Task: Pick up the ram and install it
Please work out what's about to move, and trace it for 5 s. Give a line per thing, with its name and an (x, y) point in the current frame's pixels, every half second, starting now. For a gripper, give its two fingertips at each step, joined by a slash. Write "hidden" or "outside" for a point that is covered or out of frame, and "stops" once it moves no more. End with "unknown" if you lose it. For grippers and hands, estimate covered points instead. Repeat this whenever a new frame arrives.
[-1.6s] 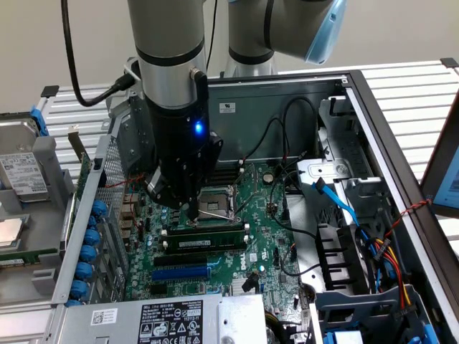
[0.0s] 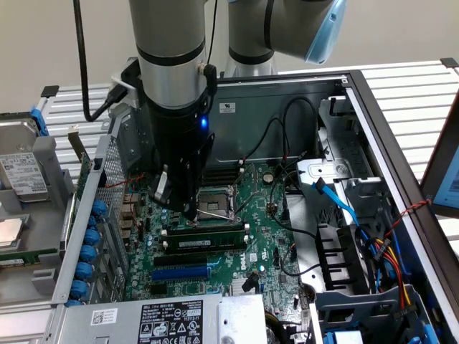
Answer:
black robot gripper: (190, 220)/(193, 217) (189, 220)/(191, 217) (188, 220)/(190, 217) (187, 219)/(189, 216) (186, 216)/(187, 213) (185, 212)/(187, 209) stops

